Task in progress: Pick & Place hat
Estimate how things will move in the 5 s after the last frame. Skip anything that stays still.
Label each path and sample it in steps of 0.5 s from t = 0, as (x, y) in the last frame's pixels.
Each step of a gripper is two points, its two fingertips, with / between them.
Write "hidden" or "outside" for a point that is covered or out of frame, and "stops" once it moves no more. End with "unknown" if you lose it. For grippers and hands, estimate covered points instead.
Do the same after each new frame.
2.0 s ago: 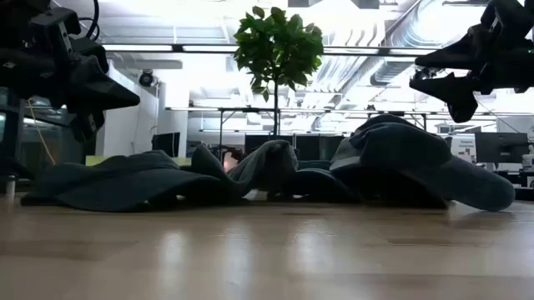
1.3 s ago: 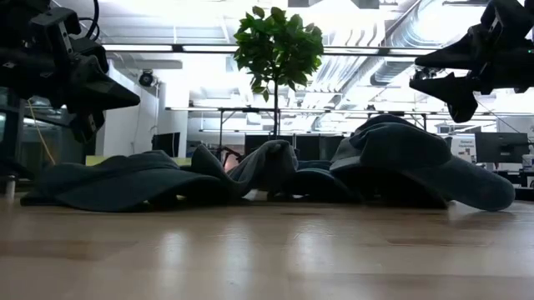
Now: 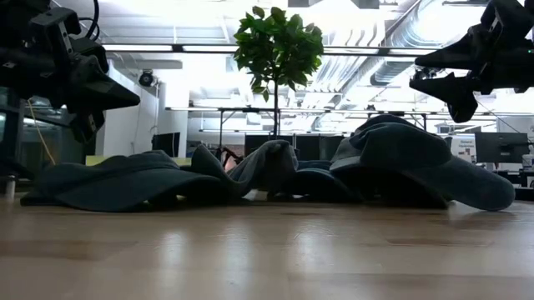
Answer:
robot's left gripper: (137, 108)/(137, 107) (137, 107)/(137, 107) (135, 112)/(135, 112) (135, 112)/(135, 112) (138, 113)/(138, 113) (141, 93)/(135, 80) (126, 102)/(106, 88) (140, 124)/(120, 122) (142, 158)/(126, 160) (136, 176)/(120, 177) (124, 181)/(114, 173)

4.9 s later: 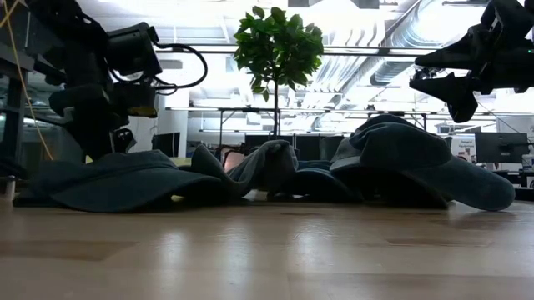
dark blue-grey baseball cap: (118, 181) (115, 181) (108, 179) (89, 155) (74, 131) (96, 105) (133, 97) (158, 106) (169, 120) (168, 133) (166, 146)
robot's left gripper: (124, 181)/(114, 173) (116, 178)/(116, 178) (113, 162)/(112, 162) (83, 115)/(83, 115) (81, 76)/(81, 76) (92, 55)/(92, 55) (129, 57)/(129, 57) (153, 74)/(153, 74) (163, 88)/(163, 88) (161, 105)/(161, 105) (165, 118)/(165, 118)

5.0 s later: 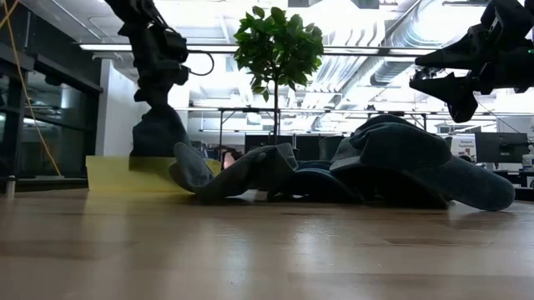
dark blue-grey baseball cap: (166, 146) (163, 153) (160, 160) (158, 166) stops
robot's left gripper: (165, 118)/(165, 118) (161, 133)/(161, 133) (148, 144)/(148, 144) (145, 148)/(146, 148) (143, 148)/(152, 147) (142, 132)/(151, 133) (160, 103)/(170, 93) (149, 98)/(158, 82) (133, 131)/(157, 115) (149, 157)/(174, 142) (162, 181)/(187, 168)

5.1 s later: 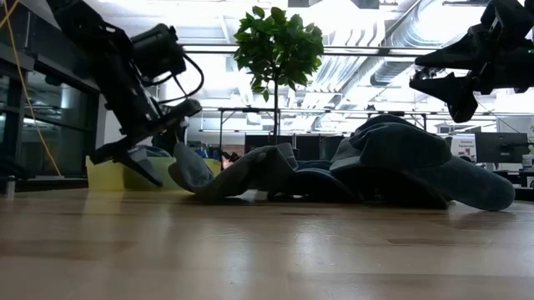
light grey baseball cap: (234, 172) (234, 172) (224, 180) (220, 181) (221, 158) (221, 123) (236, 92) (251, 61) (255, 48) (258, 39) (260, 30)
robot's left gripper: (163, 184)/(188, 171) (169, 190)/(193, 178) (179, 187)/(185, 183) (184, 178)/(185, 178) (194, 135)/(195, 135) (198, 95)/(198, 95) (208, 71)/(208, 71) (217, 43)/(218, 43) (220, 30)/(220, 29) (221, 18)/(221, 18) (220, 4)/(220, 3)
robot's right gripper: (417, 63)/(411, 83) (417, 63)/(411, 83) (417, 63)/(411, 82) (417, 63)/(411, 83) (417, 63)/(411, 83) (415, 59)/(411, 84) (409, 66)/(408, 92) (390, 64)/(390, 93) (346, 40)/(347, 71) (309, 24)/(309, 67) (310, 19)/(305, 60)

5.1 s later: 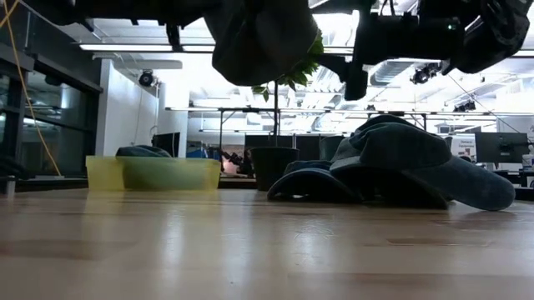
light grey baseball cap: (260, 28) (259, 22) (258, 18) (259, 14) (258, 11) (258, 8) (257, 7) (257, 5) (257, 6) (257, 9) (258, 10)
robot's left gripper: (220, 5)/(220, 5) (220, 1)/(220, 1) outside outside outside outside outside outside outside outside outside
robot's right gripper: (308, 10)/(302, 51) (300, 19)/(297, 60) (303, 18)/(298, 56) outside/(289, 25) outside/(282, 17) outside/(281, 15) outside/(280, 35) outside/(284, 28) outside/(286, 17) outside/(287, 11) outside/(294, 29)

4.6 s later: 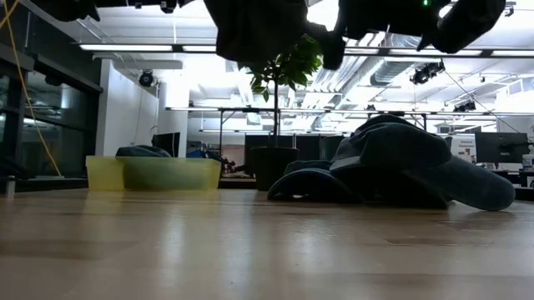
light grey baseball cap: (257, 9) (259, 10) (261, 11) (262, 12) (265, 15) (268, 17) (300, 34) (340, 59) (362, 81) (380, 100) (377, 110)
robot's left gripper: outside outside outside outside outside outside outside outside outside (212, 5)/outside (212, 10)/outside
robot's right gripper: outside/(290, 21) outside/(294, 29) outside/(289, 16) outside/(288, 11) outside outside outside (357, 18)/(357, 18) (377, 40)/(377, 40) (379, 51)/(379, 51) (367, 64)/(367, 64)

